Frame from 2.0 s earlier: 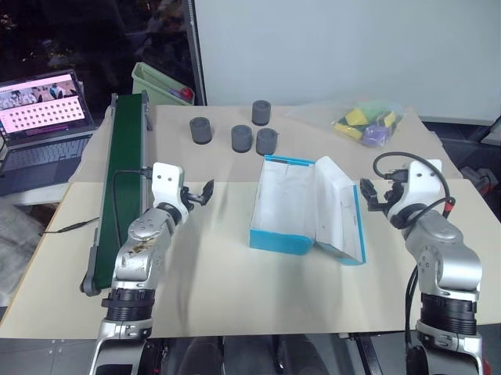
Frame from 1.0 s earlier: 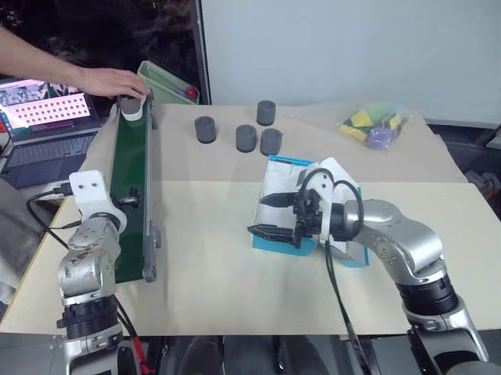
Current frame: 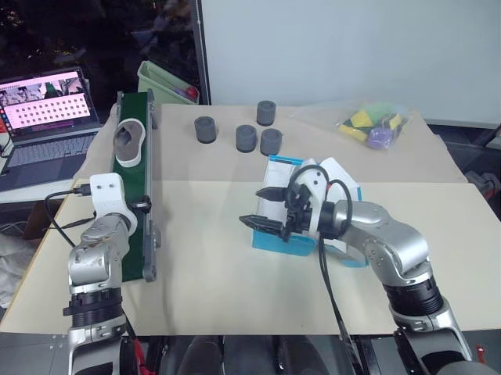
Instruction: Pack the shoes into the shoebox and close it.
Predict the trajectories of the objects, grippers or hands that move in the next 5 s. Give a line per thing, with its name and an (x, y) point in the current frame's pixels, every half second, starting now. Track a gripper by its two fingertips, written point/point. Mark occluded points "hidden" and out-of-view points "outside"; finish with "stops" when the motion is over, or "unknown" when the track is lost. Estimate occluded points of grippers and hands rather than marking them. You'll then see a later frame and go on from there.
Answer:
grey shoe with white sole: (129, 142) (127, 169) (172, 161) (217, 153) (243, 149) (239, 146) (241, 144) (240, 146) (243, 134) (274, 126) (306, 164)
left gripper: (95, 196)/(147, 196) (95, 196)/(147, 196) (141, 185)/(185, 189) (187, 174)/(222, 183) (213, 167)/(243, 179) (210, 165)/(241, 176) (209, 163)/(244, 174) (208, 165)/(244, 177) (214, 166)/(248, 179) (225, 171)/(256, 187) (231, 178)/(259, 197)
right gripper: (239, 218)/(255, 193) (240, 216)/(257, 191) (240, 187)/(254, 177) (240, 159)/(251, 162) (241, 146)/(249, 155) (239, 152)/(248, 159) (240, 156)/(249, 162) (240, 151)/(249, 159) (245, 140)/(253, 150) (277, 132)/(283, 142) (310, 166)/(317, 163)

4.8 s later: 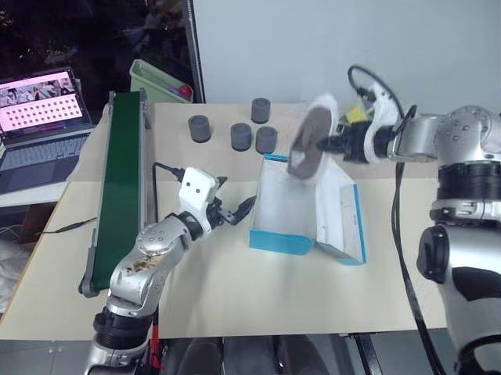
grey shoe with white sole: (312, 139) (296, 202) (290, 205) stops
grey shoe with white sole: hidden hidden hidden hidden hidden hidden (124, 96) (123, 115) (121, 139) (119, 165) (125, 179)
left gripper: (228, 177)/(256, 196) (236, 180)/(265, 199) (236, 177)/(265, 197) (160, 173)/(204, 181) (101, 176)/(154, 175) (94, 181)/(146, 180) (92, 184)/(145, 183) (93, 189)/(144, 188) (94, 195)/(145, 195) (93, 199)/(144, 199) (101, 202)/(144, 202)
right gripper: (317, 144)/(323, 148) (299, 200)/(308, 184) (287, 178)/(294, 169) (259, 183)/(270, 168) (236, 215)/(248, 191) (231, 231)/(243, 202) (230, 231)/(244, 201) (229, 228)/(244, 200) (229, 227)/(245, 199) (227, 225)/(243, 197) (226, 221)/(243, 194)

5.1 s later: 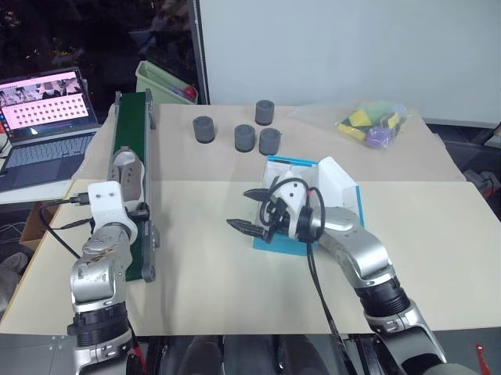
grey shoe with white sole: (126, 181) (126, 181) (142, 159) (213, 150) (225, 147) (229, 148) (233, 146) (235, 133) (295, 165) (274, 201) (273, 203)
left gripper: (103, 202)/(144, 202) (106, 202)/(142, 202) (123, 184)/(158, 184) (186, 177)/(218, 183) (197, 173)/(231, 180) (201, 174)/(234, 183) (204, 175)/(238, 184) (206, 174)/(244, 187) (213, 187)/(242, 206) (222, 189)/(250, 210) (221, 187)/(250, 208)
right gripper: (226, 220)/(243, 193) (228, 214)/(245, 187) (228, 208)/(246, 184) (235, 159)/(243, 166) (236, 152)/(244, 159) (237, 136)/(246, 157) (231, 133)/(245, 151) (237, 123)/(250, 139) (294, 153)/(303, 150) (271, 192)/(280, 180) (268, 197)/(277, 186)

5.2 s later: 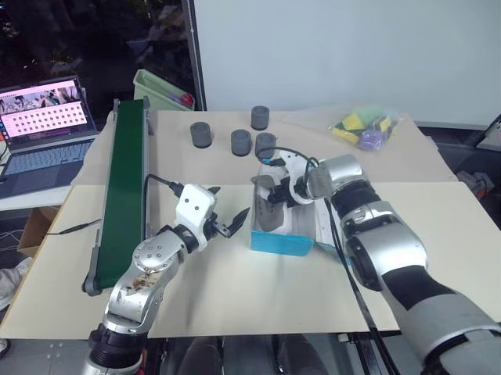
grey shoe with white sole: (287, 207) (287, 207) (300, 204) stops
grey shoe with white sole: (272, 204) (272, 205) (289, 200) stops
blue shoebox with hinged lid: (306, 210) (307, 210) (320, 206) (323, 205) (323, 205) (323, 205) (323, 205) (323, 205) (323, 205) (328, 202) (329, 197)
left gripper: (221, 187)/(250, 207) (223, 184)/(252, 205) (226, 183)/(255, 205) (228, 182)/(256, 205) (229, 183)/(257, 205) (230, 183)/(257, 206) (232, 184)/(259, 208) (240, 187)/(266, 210) (245, 194)/(266, 224) (246, 198)/(263, 231) (244, 197)/(261, 230)
right gripper: (267, 198)/(276, 188) (258, 198)/(269, 191) (277, 191)/(286, 184) (280, 193)/(288, 187) (282, 189)/(290, 183) (295, 176)/(302, 172) (325, 166)/(332, 162) (319, 278)/(326, 278) (332, 263)/(338, 262) (362, 243)/(367, 242) (385, 215)/(389, 215)

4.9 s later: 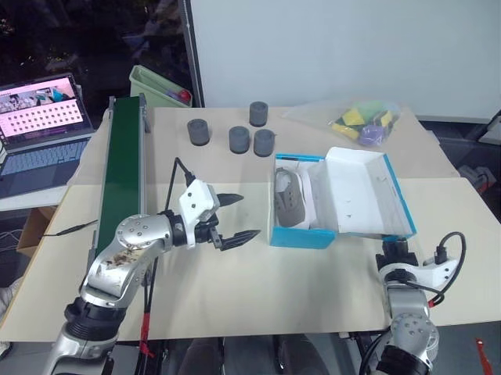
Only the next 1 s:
blue shoebox with hinged lid: (335, 198) (307, 191) (304, 196)
right gripper: (392, 227)/(397, 227) (354, 164)/(358, 166) (319, 130)/(322, 134)

